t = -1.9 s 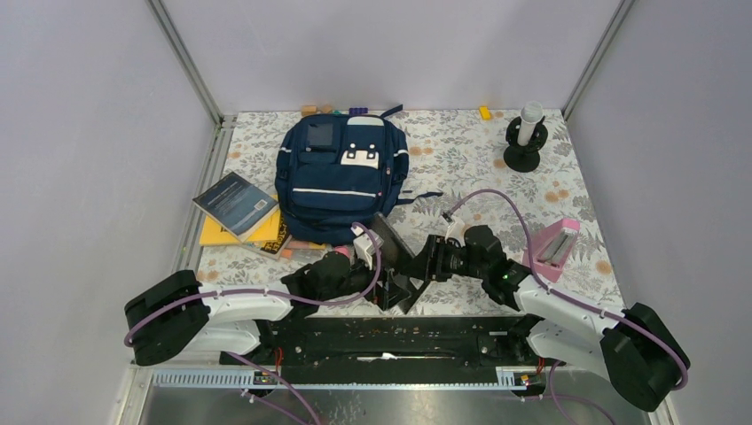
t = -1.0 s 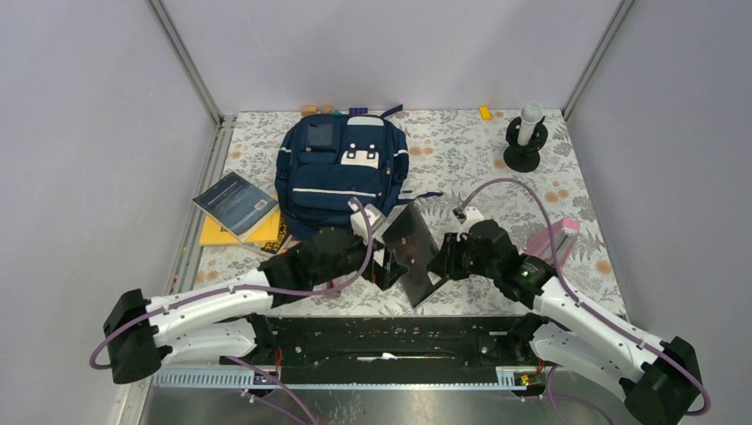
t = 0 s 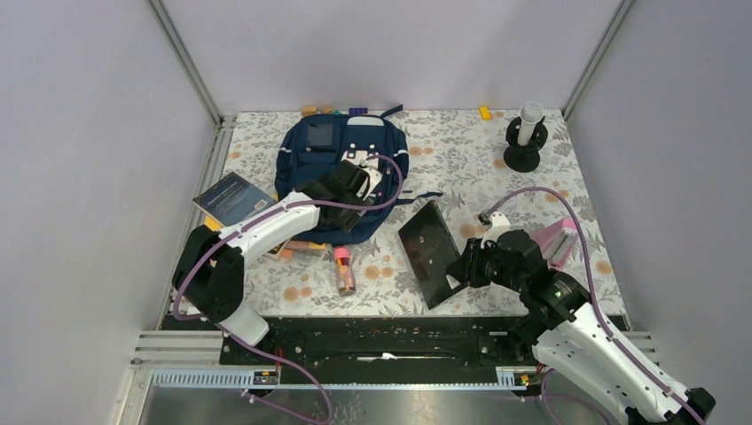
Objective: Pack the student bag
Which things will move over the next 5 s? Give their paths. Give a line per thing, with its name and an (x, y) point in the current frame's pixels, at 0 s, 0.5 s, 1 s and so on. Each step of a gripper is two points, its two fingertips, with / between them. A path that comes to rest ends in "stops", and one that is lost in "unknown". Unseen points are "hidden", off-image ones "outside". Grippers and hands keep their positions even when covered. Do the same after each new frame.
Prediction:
navy backpack: (342, 178) (342, 178) (343, 179) (348, 181) (359, 190) (358, 192) (358, 194) (359, 194) (358, 188) (361, 191) (366, 196)
black book: (431, 254) (430, 254) (431, 256) (433, 257) (427, 253) (407, 242) (391, 235) (375, 219) (370, 206) (373, 208) (374, 214)
pink-capped pencil tube: (344, 270) (336, 272) (333, 272) (342, 274) (354, 287) (353, 289) (338, 290) (333, 289) (347, 291) stops
robot's left gripper: (331, 207)/(347, 221) (329, 216)/(340, 225) (334, 223)/(335, 224) (358, 200)/(359, 200) (388, 192)/(389, 193) (387, 195)/(388, 195) (388, 196)/(389, 196) (389, 194)/(389, 194) (387, 189)/(387, 190) (383, 185)/(383, 186) (381, 184)/(382, 185)
robot's right gripper: (447, 268)/(452, 267) (446, 268)/(451, 267) (446, 270)/(451, 269) (449, 274)/(454, 274) (444, 267)/(448, 268) (422, 252)/(425, 255) (402, 242)/(405, 245) (381, 213)/(384, 216) (376, 193)/(380, 195) (378, 194)/(397, 201) (399, 202)/(420, 200)

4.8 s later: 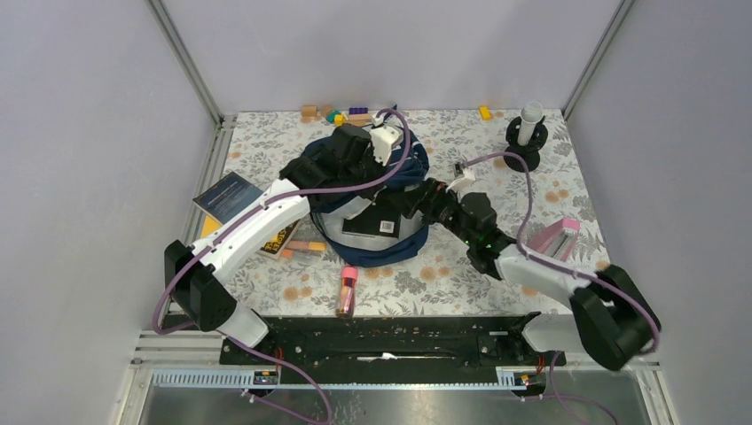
navy backpack: (365, 196) (367, 196) (372, 197) (378, 198) (384, 199) (389, 200) (395, 202) (401, 203) (406, 204) (412, 205) (418, 206)
blue Nineteen Eighty-Four book: (236, 205) (236, 205) (241, 203) (245, 200) (249, 197) (254, 194) (258, 192) (262, 189) (267, 186) (271, 183) (275, 180)
robot's left gripper: (382, 185)/(382, 185) (383, 187)/(384, 187) (385, 190)/(385, 190) (381, 181)/(392, 190) (350, 170)/(381, 184) (257, 195)/(288, 180) (197, 217)/(215, 188) (200, 212)/(218, 188) (219, 204)/(235, 184) (237, 199)/(253, 180) (235, 198)/(253, 176)
robot's right gripper: (391, 196)/(410, 198) (411, 208)/(438, 195) (396, 195)/(419, 169) (410, 174)/(410, 174) (448, 179)/(448, 179) (475, 188)/(475, 188) (475, 192)/(475, 192) (475, 193)/(475, 193) (475, 195)/(475, 195) (475, 196)/(475, 196) (461, 205)/(490, 199)

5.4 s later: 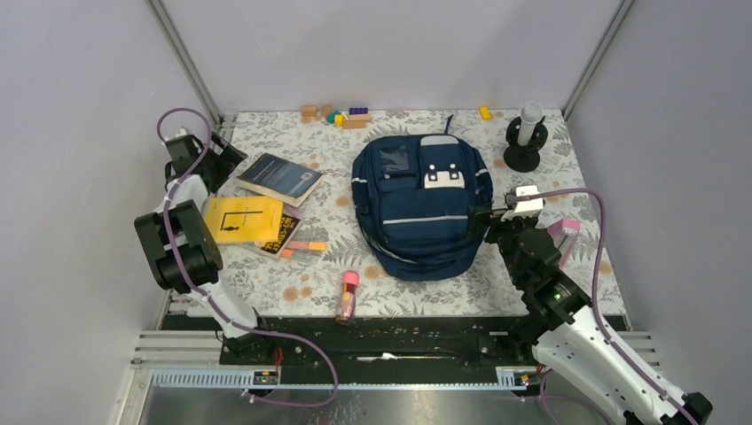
blue Nineteen Eighty-Four book: (278, 178) (279, 178) (280, 178) (281, 176) (284, 172) (286, 167) (298, 169) (309, 169) (321, 169) (344, 177) (412, 165)
robot's left gripper: (227, 177)/(245, 156) (229, 191)/(246, 169) (236, 188)/(252, 167) (246, 184)/(255, 170) (252, 175)/(253, 173) (249, 155)/(250, 152) (266, 154)/(267, 151) (285, 150)/(285, 148) (285, 157)/(286, 154) (285, 162)/(296, 139) (302, 156)/(332, 159)
robot's right gripper: (468, 206)/(505, 201) (460, 211)/(496, 203) (461, 210)/(497, 202) (459, 210)/(495, 202) (460, 210)/(495, 202) (413, 209)/(442, 189) (319, 184)/(346, 159) (291, 187)/(314, 160) (304, 177)/(325, 161) (334, 184)/(338, 180) (385, 160)/(392, 157)

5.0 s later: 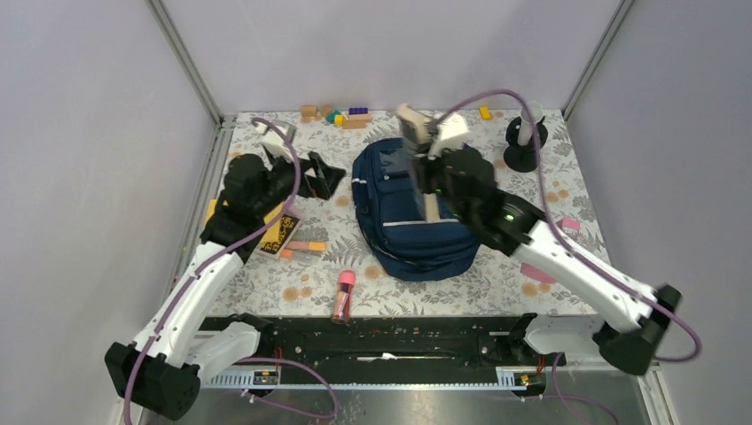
blue Nineteen Eighty-Four book: (419, 163) (465, 206) (504, 243) (506, 252) (505, 256) (499, 277) (470, 284) (450, 268) (438, 247) (428, 234) (422, 229)
robot's left gripper: (314, 162)/(345, 170) (398, 231)/(413, 261) (406, 243)/(416, 265) (409, 246)/(418, 265) (412, 254)/(412, 255) (415, 238)/(415, 239) (412, 201)/(412, 201) (411, 193)/(412, 194) stops
robot's right gripper: (413, 160)/(420, 158) (487, 209)/(494, 208) (492, 238)/(498, 238) (495, 246)/(501, 246) (495, 246)/(501, 246) (490, 267)/(496, 267) (460, 277)/(464, 279) (441, 256)/(444, 258) (432, 235)/(435, 238) (423, 217)/(426, 219) (415, 207)/(418, 210)

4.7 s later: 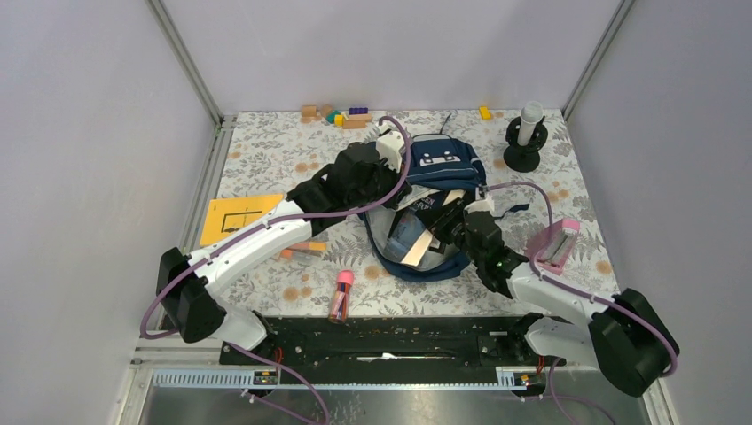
robot's right gripper: (418, 211)/(420, 213) (418, 205)/(427, 210) (435, 212)/(457, 221) (444, 228)/(468, 233) (425, 267)/(447, 257) (424, 282)/(441, 273) (425, 268)/(436, 264) (430, 247)/(441, 244) (423, 233)/(445, 228) (446, 214)/(480, 203) (427, 210)/(452, 186)

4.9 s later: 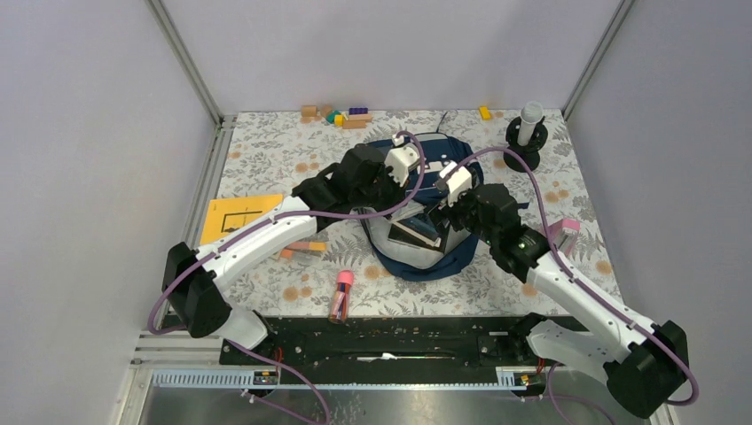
yellow book: (242, 220) (242, 220) (242, 220) (242, 220) (242, 220) (242, 220) (241, 218) (240, 217) (238, 219) (259, 210) (287, 202)
robot's left gripper: (406, 200)/(406, 201) (405, 199)/(406, 200) (334, 185)/(367, 193) (241, 225)/(260, 200) (213, 259)/(215, 228) (218, 253)/(215, 225) (221, 245)/(216, 224) (218, 232)/(217, 228) (210, 226)/(210, 223) (229, 211)/(230, 208) (259, 189)/(261, 187)
robot's right gripper: (428, 212)/(454, 188) (429, 202)/(429, 202) (437, 210)/(437, 210) stops

